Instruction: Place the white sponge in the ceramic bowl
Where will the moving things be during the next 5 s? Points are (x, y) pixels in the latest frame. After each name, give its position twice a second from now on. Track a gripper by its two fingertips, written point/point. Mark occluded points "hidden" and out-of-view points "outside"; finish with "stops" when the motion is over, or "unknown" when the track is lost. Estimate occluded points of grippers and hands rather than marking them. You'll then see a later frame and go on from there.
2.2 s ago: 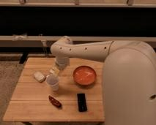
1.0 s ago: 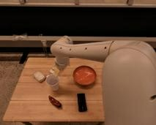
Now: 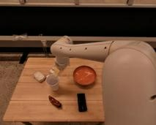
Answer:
robot's right gripper: (56, 77)/(68, 66) (56, 77)/(67, 66) (50, 74)/(61, 62) (44, 73)/(53, 60) (39, 73)/(47, 61) (35, 77)/(41, 64) (34, 78)/(41, 66) (32, 82)/(39, 70) (33, 84)/(40, 72) (35, 82)/(41, 71) (38, 79)/(40, 75)

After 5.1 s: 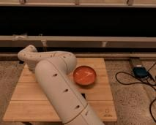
white sponge: hidden hidden hidden (43, 64) (54, 61) (64, 61) (73, 62) (79, 67) (82, 71) (83, 74) (83, 75)
robot's right gripper: (38, 78)/(40, 76) (39, 77)/(40, 76) (38, 72)/(39, 71) (42, 64)/(42, 63) (53, 61)/(54, 60) (63, 61)/(64, 60) (74, 62)/(75, 61) (76, 68)/(80, 65) (77, 72)/(89, 66) (79, 72)/(90, 66) (78, 71)/(90, 64)

